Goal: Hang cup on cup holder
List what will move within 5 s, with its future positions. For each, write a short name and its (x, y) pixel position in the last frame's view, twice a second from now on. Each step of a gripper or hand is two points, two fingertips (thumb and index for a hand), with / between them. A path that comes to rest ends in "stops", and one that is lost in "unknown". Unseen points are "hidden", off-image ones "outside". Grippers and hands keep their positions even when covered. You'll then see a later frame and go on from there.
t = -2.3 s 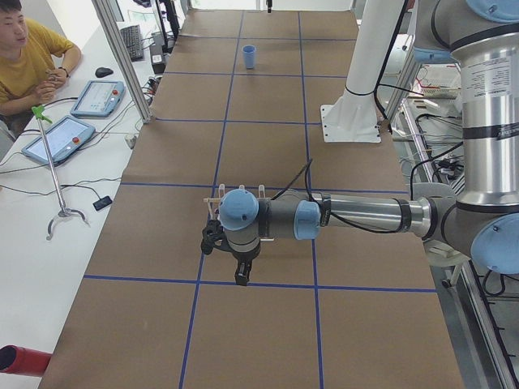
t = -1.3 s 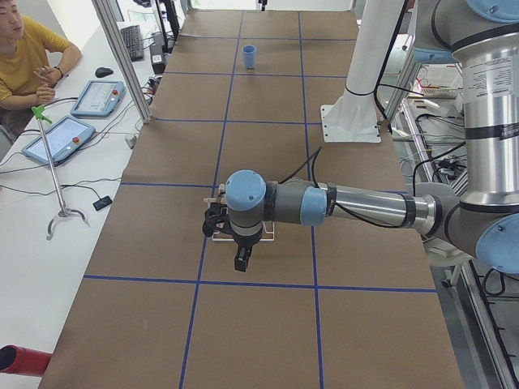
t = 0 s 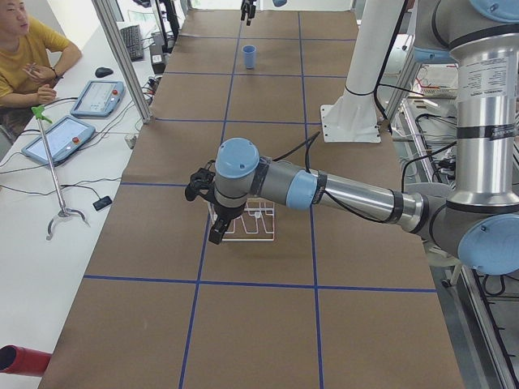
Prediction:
light blue cup: (249, 57) (249, 57) (249, 57) (250, 57) (245, 52) (237, 44) (233, 39) (236, 36) (245, 34) (254, 32) (263, 31)
human hand on the right: (33, 64)/(24, 69) (34, 64)/(28, 69) (35, 66)/(29, 70) (34, 66)/(25, 67) (34, 66)/(24, 66) (34, 67)/(24, 67) (35, 69)/(26, 74) stops
robot's left gripper: (218, 239)/(233, 214) (218, 239)/(233, 214) (219, 240)/(234, 215) (221, 242)/(235, 217) (222, 243)/(236, 217) (217, 231)/(232, 207) (207, 195)/(221, 171) (214, 163)/(224, 137) (223, 128)/(230, 101) (234, 103)/(239, 76) (244, 78)/(246, 50)
robot's right gripper: (246, 28)/(241, 23) (245, 43)/(240, 35) (247, 51)/(242, 44) (247, 51)/(245, 48) (244, 44)/(243, 44) (234, 35)/(233, 34) (229, 31)/(228, 31) (233, 28)/(233, 29) (241, 28)/(241, 29) (252, 34)/(252, 34) (260, 35)/(260, 36)

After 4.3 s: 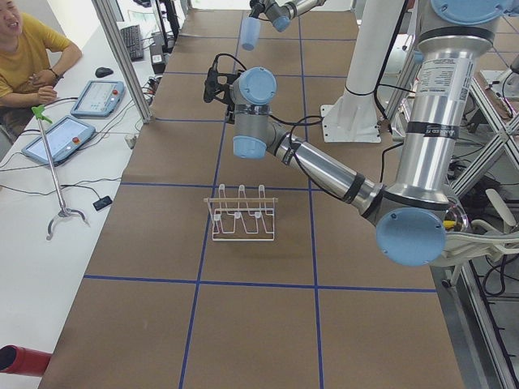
light blue cup: (250, 33) (259, 31) (268, 30) (275, 27) (280, 25) (278, 30) (275, 34) (274, 36) (275, 38) (278, 40) (280, 41)
robot's left gripper: (228, 114)/(234, 87) (240, 88)/(243, 60) (248, 72)/(248, 44) (255, 62)/(253, 36) (264, 58)/(260, 33) (271, 60)/(267, 35) (276, 61)/(272, 37) (278, 61)/(274, 37) stops
robot's right gripper: (247, 31)/(246, 31) (256, 35)/(256, 36) (264, 34)/(264, 34) (273, 32)/(273, 33) (277, 32)/(277, 33) (274, 39)/(274, 40) (272, 41)/(271, 42) (271, 43)/(270, 44) (273, 45)/(272, 46) (278, 50)/(277, 51) (278, 50)/(278, 51)

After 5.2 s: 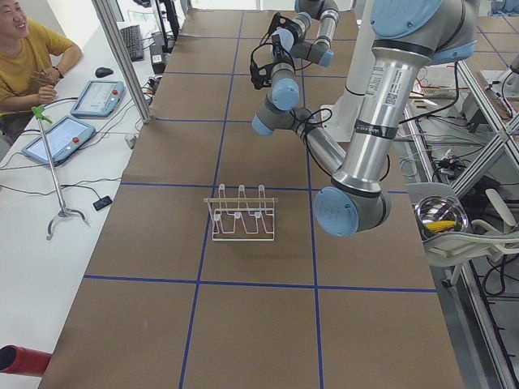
light blue cup: (281, 42) (281, 42) (281, 41) (281, 41) hidden hidden hidden hidden hidden (220, 163) (220, 170)
human hand on the left: (53, 86)/(58, 92) (52, 86)/(56, 92) (51, 86)/(55, 92) (49, 85)/(53, 91) (46, 83)/(51, 89) (43, 80)/(49, 87) (44, 81)/(50, 86) (50, 86)/(56, 89) stops
robot's left gripper: (281, 62)/(277, 39) (280, 58)/(277, 41) (280, 57)/(277, 40) (280, 57)/(277, 40) (273, 60)/(270, 42) (259, 75)/(258, 56) (242, 95)/(243, 75) (232, 121)/(235, 101) (226, 148)/(231, 130) (216, 166)/(221, 149) (209, 168)/(215, 154)
robot's right gripper: (278, 50)/(278, 51) (278, 49)/(278, 50) (278, 37)/(272, 49) (263, 33)/(255, 49) (233, 36)/(230, 43) (227, 27)/(225, 26) (237, 15)/(233, 9) (246, 4)/outside (249, 2)/outside stops

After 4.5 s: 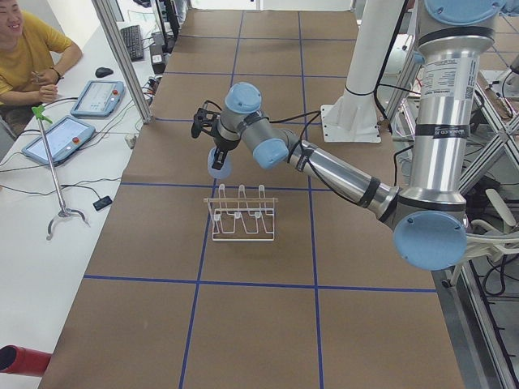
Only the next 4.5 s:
light blue cup: (220, 163) (220, 171) (220, 179) (220, 187) (218, 199) (219, 197) (219, 197) hidden hidden hidden
human hand on the right: (38, 72)/(32, 79) (38, 75)/(33, 81) (38, 77)/(34, 83) (38, 79)/(35, 85) (38, 77)/(36, 84) (37, 79)/(35, 85) (37, 76)/(34, 83) (44, 74)/(40, 80) (49, 74)/(46, 79) (53, 75)/(50, 80)
robot's left gripper: (215, 166)/(220, 150) (209, 168)/(215, 154) (215, 177)/(220, 164) (214, 188)/(220, 175) (212, 198)/(218, 185) (208, 194)/(217, 176) (193, 195)/(205, 176) (196, 254)/(210, 230) (213, 276)/(225, 250) (211, 272)/(224, 246)

